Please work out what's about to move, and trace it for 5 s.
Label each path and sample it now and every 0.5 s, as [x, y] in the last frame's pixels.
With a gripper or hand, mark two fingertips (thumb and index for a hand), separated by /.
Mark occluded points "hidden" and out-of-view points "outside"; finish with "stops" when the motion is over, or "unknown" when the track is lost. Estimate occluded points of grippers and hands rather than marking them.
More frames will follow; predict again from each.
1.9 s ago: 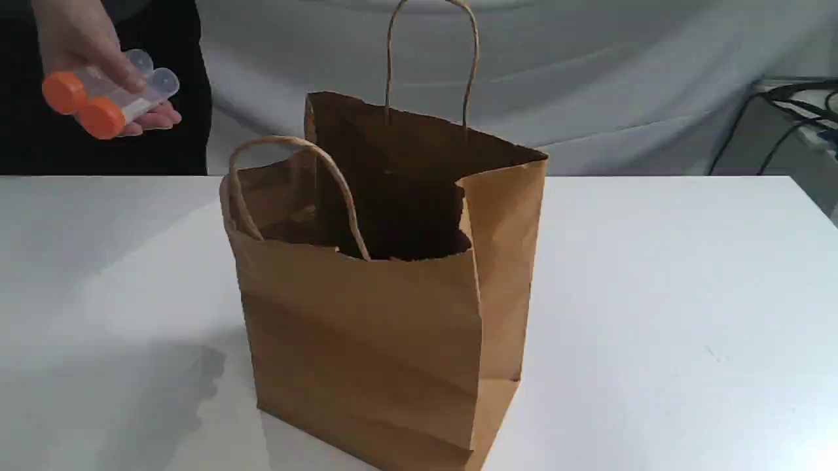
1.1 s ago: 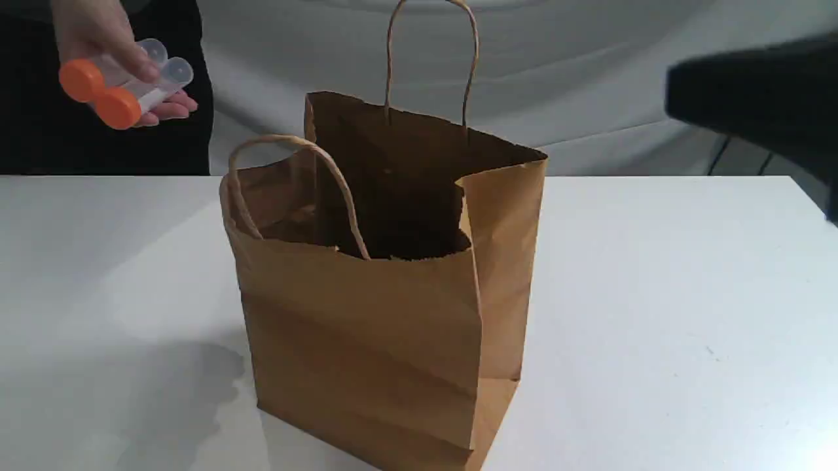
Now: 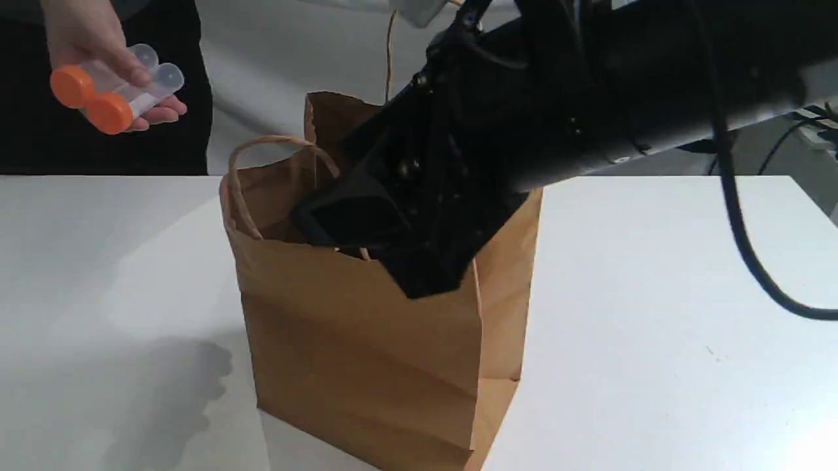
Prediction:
brown paper bag: [385, 288] [385, 288] [385, 289] [384, 290] [377, 292] [367, 294] [362, 296] [361, 295] [357, 291] [380, 266] [409, 236]
clear tube with orange cap: [102, 76] [107, 79] [105, 73] [105, 66] [105, 63] [103, 64] [102, 63] [106, 60] [117, 50] hidden hidden
clear tube with orange cap: [135, 98] [140, 102] [138, 95] [138, 88] [137, 85] [135, 86] [135, 86] [139, 83] [147, 76] hidden hidden
left gripper: outside outside outside outside outside [234, 58]/[242, 37] [279, 79]/[289, 60] [319, 126]/[331, 112] [327, 142]/[339, 127] [323, 127]/[334, 111] [316, 104]/[326, 87]
right gripper: [293, 217]/[343, 144] [309, 209]/[340, 167] [308, 226]/[327, 202] [308, 238]/[321, 221] [308, 254]/[319, 239] [308, 273]/[317, 258] [306, 282]/[316, 267] [306, 280]/[315, 266] [303, 265]/[312, 252] [300, 159]/[309, 149] [297, 30]/[305, 25]
human hand: [145, 81]/[185, 109] [151, 85]/[190, 113] [149, 78]/[188, 105] [149, 71]/[186, 98] [147, 67]/[187, 95] [144, 68]/[187, 96] [144, 69]/[188, 97] [149, 65]/[192, 92] [156, 59]/[197, 88] outside outside

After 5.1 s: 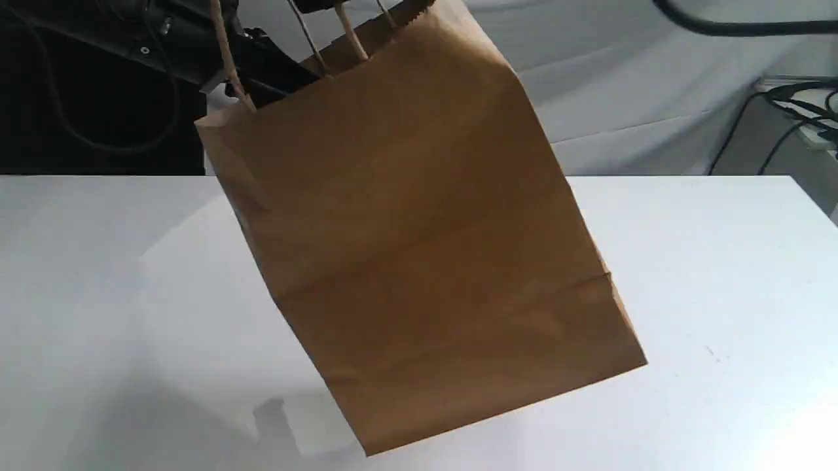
brown paper bag: [415, 230] [395, 243] [369, 218] [381, 231] [393, 244] [401, 255] stops
left gripper: [314, 99]/[325, 82] [309, 96]/[319, 80] [296, 73]/[306, 54] [316, 93]/[326, 74] [335, 114]/[346, 95] [350, 123]/[360, 103] [354, 107]/[364, 89] [217, 18]/[228, 1] outside outside [81, 38]/[88, 7]
right gripper: [296, 4]/[304, 0] [291, 3]/[299, 0] [325, 16]/[321, 0] [359, 99]/[359, 82] [393, 181]/[397, 165] [405, 209]/[411, 192] [409, 200]/[414, 183] [412, 192]/[418, 171] [388, 199]/[402, 177] [467, 145]/[499, 111] [792, 47]/[796, 8]

